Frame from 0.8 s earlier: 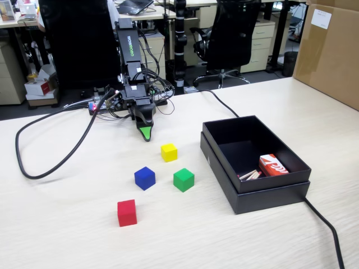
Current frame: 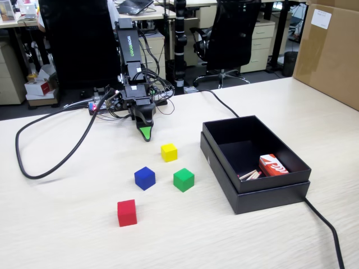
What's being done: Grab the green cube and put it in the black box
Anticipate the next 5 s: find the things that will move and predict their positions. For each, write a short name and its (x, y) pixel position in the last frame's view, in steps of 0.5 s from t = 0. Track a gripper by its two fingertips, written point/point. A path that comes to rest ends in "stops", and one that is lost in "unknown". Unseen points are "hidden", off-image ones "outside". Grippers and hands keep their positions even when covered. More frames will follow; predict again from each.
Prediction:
green cube: (184, 180) (184, 180) (184, 180) (184, 180) (184, 180) (184, 180) (182, 179) (194, 154) (225, 113) (233, 138) (230, 150)
black robot gripper: (148, 141)/(148, 139) (148, 141)/(148, 139) (147, 140)/(149, 136) (154, 135)/(161, 126) (170, 140)/(185, 131) (177, 168)/(197, 170) (177, 175)/(193, 181) (189, 155)/(201, 159) (219, 118)/(233, 115) (228, 139)/(241, 143) (223, 142)/(238, 144)

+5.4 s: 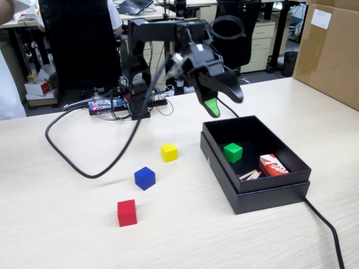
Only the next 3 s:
black robot gripper: (217, 117)/(239, 102) (166, 127)/(173, 118) (146, 139)/(146, 135) (147, 141)/(148, 139) stops

